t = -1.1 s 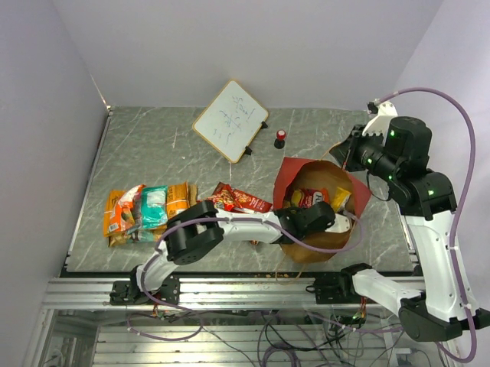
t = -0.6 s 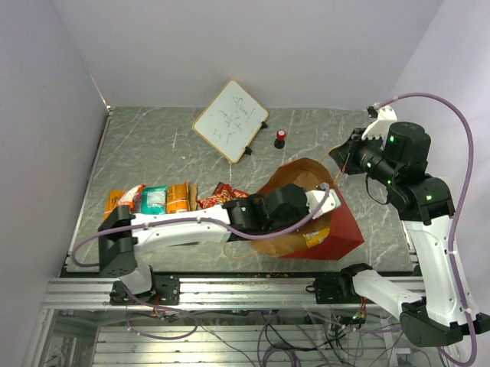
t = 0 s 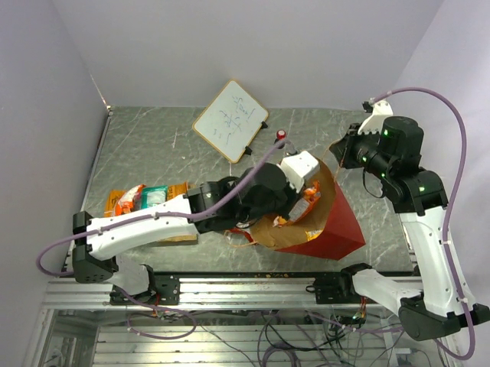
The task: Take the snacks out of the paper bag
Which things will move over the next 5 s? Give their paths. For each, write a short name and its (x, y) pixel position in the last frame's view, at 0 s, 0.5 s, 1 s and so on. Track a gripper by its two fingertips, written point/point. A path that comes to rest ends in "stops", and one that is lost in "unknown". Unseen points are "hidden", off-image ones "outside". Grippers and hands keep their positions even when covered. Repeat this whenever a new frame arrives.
red paper bag: (312, 214) (315, 193) (323, 175) (329, 208) (330, 215) (326, 215) (323, 216) (321, 217) (316, 213) stops
orange Fox's candy packet: (299, 206) (258, 163) (223, 195) (236, 206) (240, 211) stops
small yellow snack packet: (315, 236) (322, 220) (340, 195) (340, 205) (339, 207) (339, 206) (337, 213) (337, 217) hidden hidden hidden
robot's left gripper: (303, 195)/(303, 195) (256, 150)/(256, 150) (227, 170)/(227, 170) (245, 194)/(245, 194) (250, 203)/(258, 207) (255, 180)/(273, 185) (293, 213)/(308, 223) (314, 225)/(325, 236) (316, 218)/(331, 231) (330, 219)/(342, 229) (325, 220)/(329, 223)
robot's right gripper: (332, 146)/(333, 146) (357, 133)/(357, 133) (355, 140)/(355, 139) (352, 154)/(353, 154) (344, 158)/(345, 158) (336, 156)/(336, 156) (321, 153)/(322, 153) (323, 158)/(324, 158) (323, 155)/(324, 155) (328, 159)/(329, 159) (337, 153)/(338, 153)

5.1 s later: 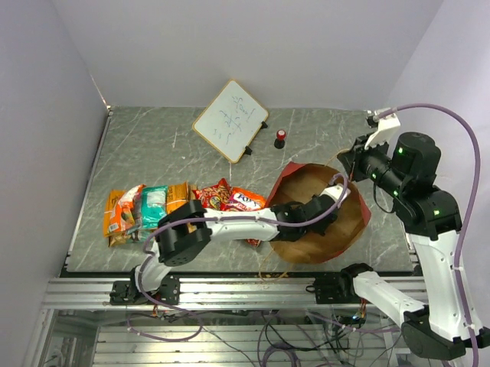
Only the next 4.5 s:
red paper bag: (318, 212) (322, 200) (326, 193) (325, 198) (318, 189) (316, 173) (330, 178) (337, 181) stops
small yellow snack packet: hidden (318, 203) (293, 186) hidden (215, 212) stops
robot's left gripper: (325, 218)/(329, 221) (311, 219)/(315, 223) (235, 177)/(240, 179) (216, 200)/(221, 201) (216, 212)/(226, 215) (214, 199)/(236, 204) (222, 160)/(246, 164) (193, 132)/(222, 131) (99, 104)/(135, 97) (86, 107)/(122, 97)
robot's right gripper: (339, 154)/(340, 154) (348, 145)/(349, 145) (354, 148)/(355, 148) (352, 146)/(353, 147) (343, 129)/(343, 130) (368, 149)/(369, 149) (382, 182)/(389, 186) (397, 154)/(429, 175) (371, 99)/(407, 111) (364, 90)/(399, 100)

